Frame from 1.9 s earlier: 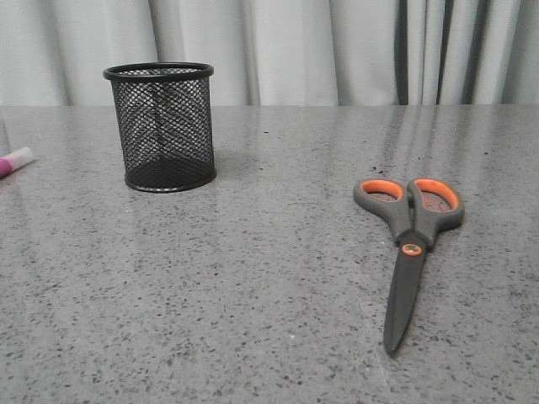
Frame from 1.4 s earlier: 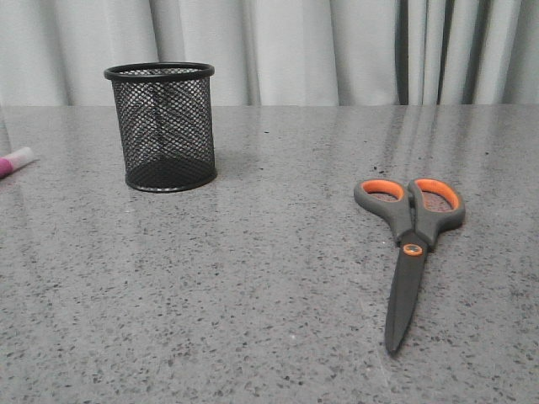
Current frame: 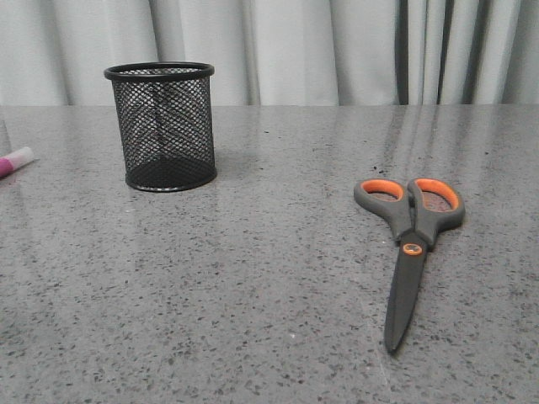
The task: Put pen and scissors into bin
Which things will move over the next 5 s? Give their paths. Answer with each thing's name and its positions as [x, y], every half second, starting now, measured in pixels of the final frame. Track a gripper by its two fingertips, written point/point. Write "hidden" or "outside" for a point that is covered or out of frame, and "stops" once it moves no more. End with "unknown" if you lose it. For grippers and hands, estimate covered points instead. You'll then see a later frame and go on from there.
pink pen with white cap: [12, 163] [12, 163] [12, 163] [12, 165] hidden hidden [166, 50] [160, 100] [159, 109] stops
robot's left gripper: outside outside outside/[11, 172] [6, 176]/[16, 176] outside outside [198, 22]/[205, 20] outside outside stops
robot's right gripper: outside outside outside outside outside outside outside outside [431, 54]/[490, 86] [375, 170]/[446, 180] [379, 214]/[455, 224]

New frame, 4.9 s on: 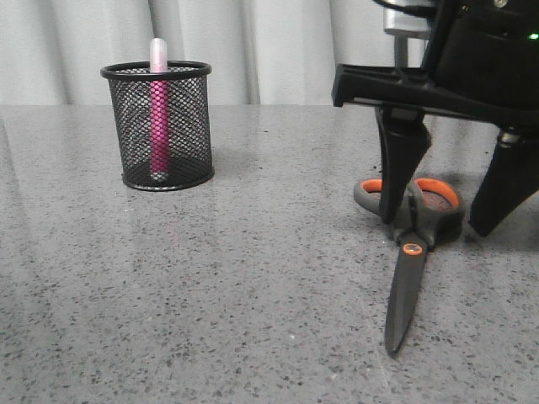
grey and orange scissors: [409, 240] [417, 238] [424, 237] [408, 188] hidden [165, 59] [163, 60] stops
black mesh bin: [163, 126] [163, 126] [163, 126] [163, 126] [163, 126] [170, 124] [181, 122] stops
robot's right gripper: [388, 213]/[464, 222] [383, 230]/[451, 238] [405, 241]/[449, 244] [404, 207]/[435, 206] outside [145, 16]/[166, 20] [138, 37]/[176, 41] outside outside stops

